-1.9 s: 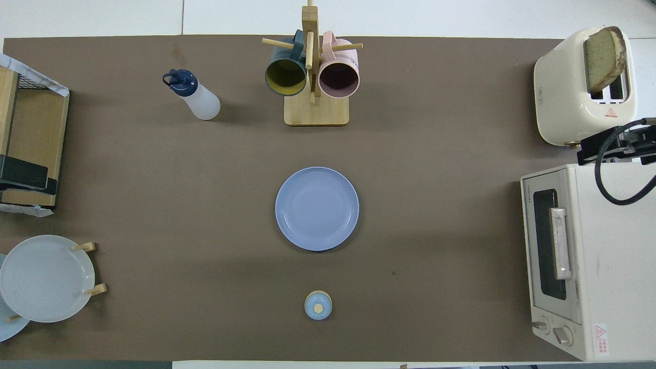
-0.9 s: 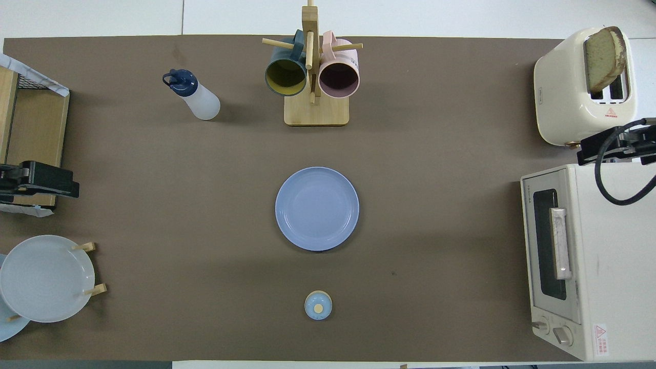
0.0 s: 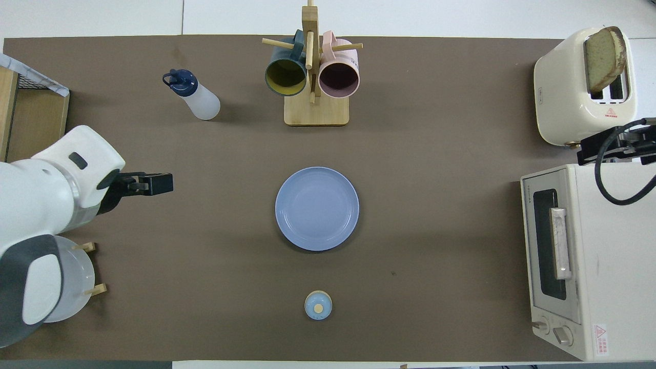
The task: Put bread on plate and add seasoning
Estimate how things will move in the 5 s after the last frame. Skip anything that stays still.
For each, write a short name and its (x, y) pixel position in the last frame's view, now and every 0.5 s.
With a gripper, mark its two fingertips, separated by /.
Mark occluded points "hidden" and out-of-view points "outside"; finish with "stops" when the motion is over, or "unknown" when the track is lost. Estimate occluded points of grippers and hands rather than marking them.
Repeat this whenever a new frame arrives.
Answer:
slice of bread: (604, 62) (604, 62) (604, 62) (604, 62) (604, 62) (604, 62) (604, 62) (605, 62) (610, 59) (586, 75) (475, 136)
robot's left gripper: (164, 177)/(115, 177) (197, 177)/(154, 175) (218, 158)/(180, 158) (216, 145)/(180, 147) (222, 133)/(186, 133) (215, 122)/(179, 121) (216, 115)/(180, 114) (214, 113)/(178, 112) (216, 101)/(179, 102) (212, 91)/(176, 93) (213, 87)/(177, 89)
robot's right gripper: (642, 158)/(582, 158) (641, 153)/(582, 154) outside/(606, 109) (631, 75)/(584, 83) (650, 63)/(601, 76) (633, 63)/(594, 74) (637, 61)/(599, 73) (621, 64)/(610, 68) (627, 60)/(622, 63) (627, 64)/(622, 67) (503, 133)/(498, 134)

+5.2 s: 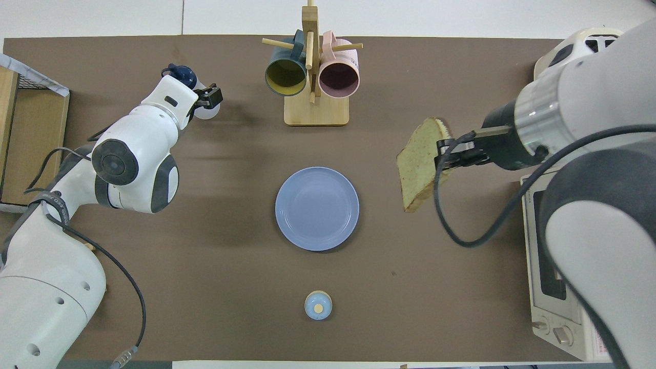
slice of bread: (423, 164) (342, 200) (316, 207) (319, 207) (323, 206) (330, 204) stops
squeeze bottle with blue cap: (195, 93) (194, 92) (193, 90) (186, 84) (177, 79) (171, 93) (168, 123) (164, 154) (158, 189) (166, 226) (189, 261)
robot's left gripper: (212, 85)/(176, 89) (207, 83)/(177, 86) (202, 82)/(183, 84) (194, 75)/(176, 77) (185, 70)/(166, 73) (182, 79)/(161, 82) (190, 106)/(167, 105) (185, 149)/(161, 143) (174, 193)/(152, 180) (176, 233)/(158, 213) (202, 268)/(187, 244)
robot's right gripper: (443, 163)/(439, 163) (351, 207)/(347, 207) (322, 218)/(319, 218) (326, 218)/(322, 218) (338, 216)/(335, 216) (353, 214)/(338, 217) (359, 203)/(323, 209) (369, 185)/(334, 187) (434, 159)/(398, 163) (518, 162)/(475, 172) (583, 160)/(534, 168)

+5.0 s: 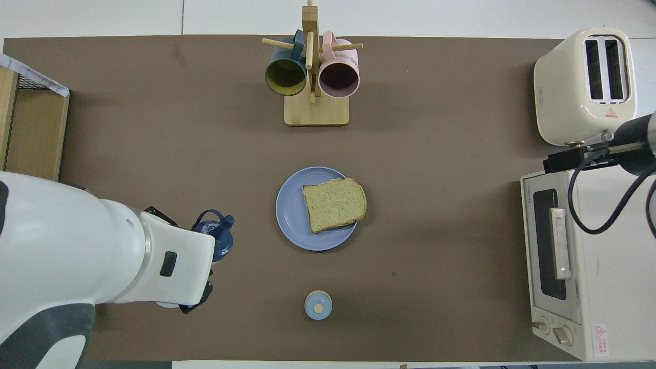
robot's left gripper: (203, 271)/(189, 247) (201, 283)/(192, 257) (190, 285)/(186, 257) (189, 285)/(186, 257) (188, 285)/(185, 256) stops
robot's right gripper: (592, 159)/(543, 167) (651, 170)/(595, 175) (647, 163)/(589, 166) (653, 168)/(594, 172) outside/(597, 169) (652, 166)/(593, 169) (621, 174)/(569, 177) (498, 192)/(449, 183) (310, 251)/(251, 243) (258, 269)/(209, 267) (247, 257)/(206, 254)

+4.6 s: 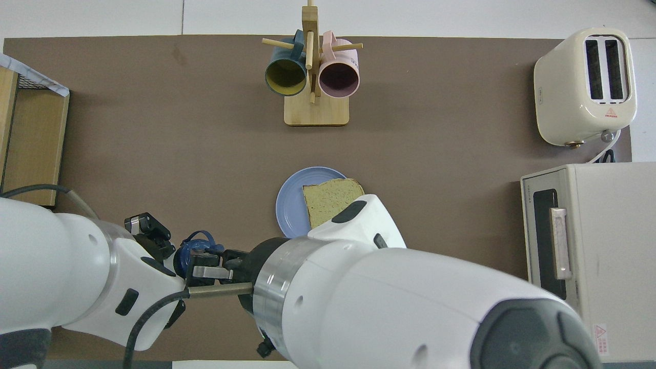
squeeze bottle with blue cap: (179, 268) (181, 269) (183, 269) (187, 269) (190, 269) (191, 269) stops
robot's left gripper: (184, 285)/(178, 257) (187, 286)/(181, 259) (189, 285)/(183, 258) (190, 283)/(184, 257) (194, 284)/(187, 258) (195, 284)/(187, 258) (195, 284)/(187, 258) (196, 284)/(188, 259) (199, 280)/(191, 255) (199, 279)/(192, 258) (195, 282)/(188, 260)
robot's right gripper: (257, 261)/(209, 258) (246, 257)/(207, 254) (238, 254)/(214, 253) (235, 249)/(212, 247) (234, 247)/(215, 246) (240, 242)/(217, 239) (239, 240)/(220, 238) (234, 237)/(226, 236) (246, 225)/(242, 225) (247, 227)/(243, 226) (243, 230)/(239, 228)

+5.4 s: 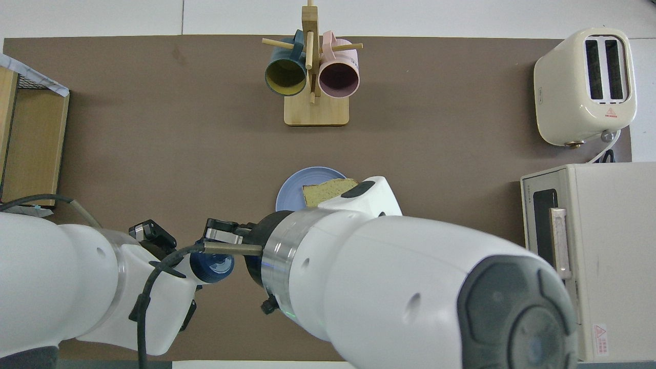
robot's right gripper: (240, 233)/(236, 232) (237, 237)/(232, 238) (227, 228)/(223, 226) (226, 228)/(222, 226) (228, 230)/(223, 230) (227, 228)/(223, 227) (225, 226)/(222, 223) (227, 225)/(223, 224) (231, 223)/(227, 223) (231, 222)/(227, 222) (230, 219)/(225, 217)

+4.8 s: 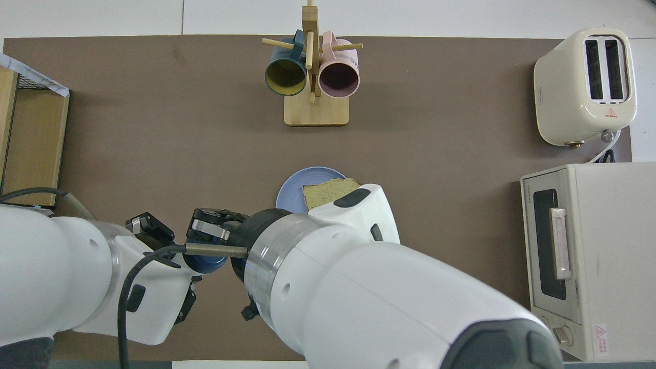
squeeze bottle with blue cap: (188, 262) (194, 266) (196, 266) (196, 266) (197, 265) (212, 261) (233, 226) (249, 207) hidden hidden hidden
robot's left gripper: (193, 277)/(185, 256) (196, 280)/(189, 259) (198, 281)/(190, 260) (198, 281)/(190, 260) (198, 281)/(191, 260) (211, 271)/(202, 251) (226, 237)/(217, 220) (233, 219)/(223, 203) (262, 210)/(254, 195) (269, 221)/(261, 206) (271, 220)/(264, 206)
robot's right gripper: (230, 219)/(226, 218) (227, 206)/(222, 204) (242, 210)/(208, 200) (304, 197)/(238, 197) (445, 161)/(390, 163) (558, 164)/(498, 163) (640, 168)/(575, 166) (644, 170)/(580, 169) (632, 170)/(569, 171) (640, 170)/(576, 170) (646, 156)/(585, 157)

